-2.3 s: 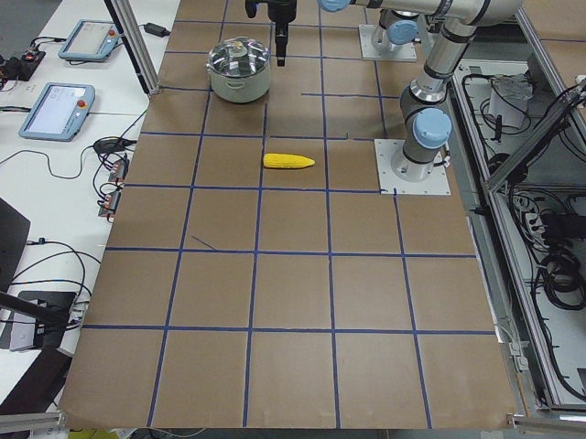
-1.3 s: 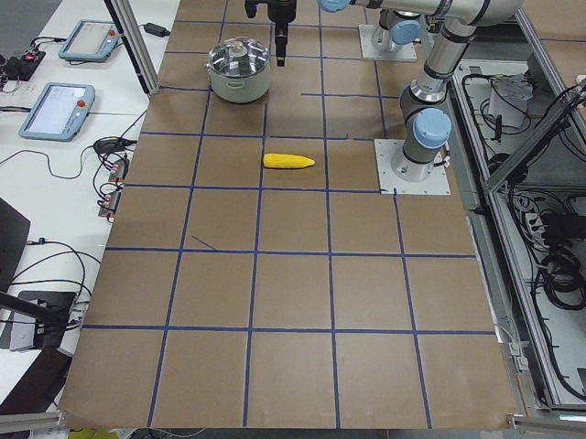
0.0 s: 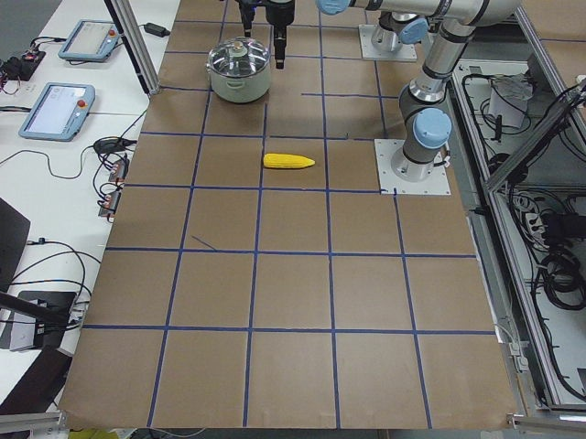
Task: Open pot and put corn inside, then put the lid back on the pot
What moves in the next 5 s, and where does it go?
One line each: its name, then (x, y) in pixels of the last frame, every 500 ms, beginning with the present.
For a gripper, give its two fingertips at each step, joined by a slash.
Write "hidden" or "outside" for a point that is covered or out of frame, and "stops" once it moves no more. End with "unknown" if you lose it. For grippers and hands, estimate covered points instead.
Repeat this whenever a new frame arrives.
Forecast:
glass pot lid: (239, 57) (239, 57) (239, 57) (239, 57) (239, 57) (239, 57) (238, 56) (238, 56) (236, 52) (231, 42) (227, 32)
robot's left gripper: (280, 69)/(280, 51) (279, 70)/(279, 52) (279, 70)/(279, 51) (279, 70)/(279, 51) (279, 70)/(279, 52) (279, 70)/(279, 52) (279, 70)/(279, 51) (279, 70)/(279, 51) (279, 71)/(280, 52) (279, 88)/(281, 69) (279, 119)/(282, 100)
robot's right gripper: (248, 45)/(245, 32) (248, 53)/(245, 40) (247, 56)/(245, 43) (243, 57)/(241, 44) (243, 59)/(240, 47) (243, 58)/(241, 48) (243, 56)/(241, 47) (242, 55)/(240, 47) (241, 51)/(239, 43) (237, 43)/(236, 35) (232, 25)/(231, 18)

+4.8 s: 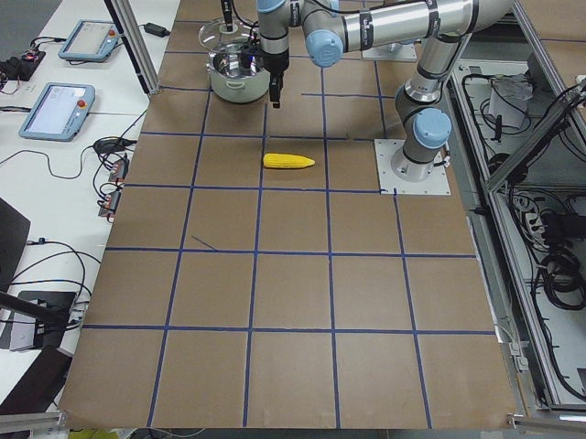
yellow corn cob: (288, 161) (288, 161) (288, 161) (288, 160) (285, 154) (277, 135) (260, 101) (245, 69) (236, 54) stops
glass pot lid: (228, 36) (225, 23) (223, 11) (221, 1) hidden hidden hidden hidden hidden hidden hidden
robot's left gripper: (277, 109)/(280, 90) (282, 143)/(286, 125) (280, 163)/(284, 145) (278, 169)/(282, 154) (279, 164)/(280, 156) (270, 144)/(270, 138) (255, 111)/(255, 106) (238, 76)/(238, 71) (229, 60)/(230, 55) (228, 55)/(230, 51) (230, 63)/(232, 56)
robot's right gripper: (233, 32)/(232, 24) (228, 10)/(227, 2) outside outside stops

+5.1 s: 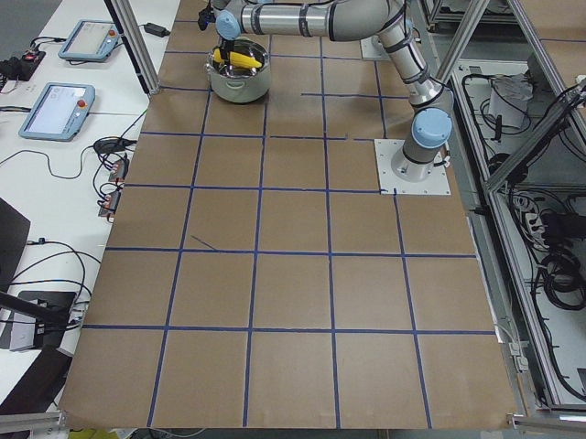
glass pot lid: hidden hidden hidden (228, 32) (231, 36) (237, 42) (240, 47) (241, 51) stops
robot's left gripper: (229, 64)/(232, 56) (226, 64)/(231, 49) (228, 62)/(234, 46) (253, 74)/(255, 56) (267, 74)/(268, 56) stops
robot's right gripper: outside outside outside (230, 18)/(229, 10) (238, 35)/(237, 28) (244, 40)/(243, 32) (244, 44)/(244, 36) (246, 48)/(245, 40) (246, 52)/(246, 44) stops

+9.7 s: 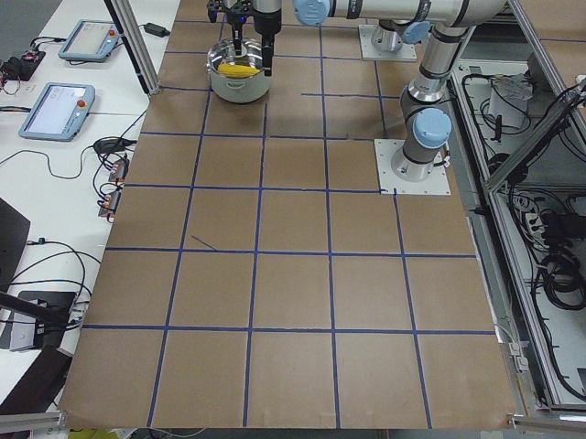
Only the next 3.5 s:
robot's right gripper: (242, 56)/(242, 48) (239, 54)/(239, 46) (231, 31)/(233, 18) (240, 9)/outside outside outside outside outside

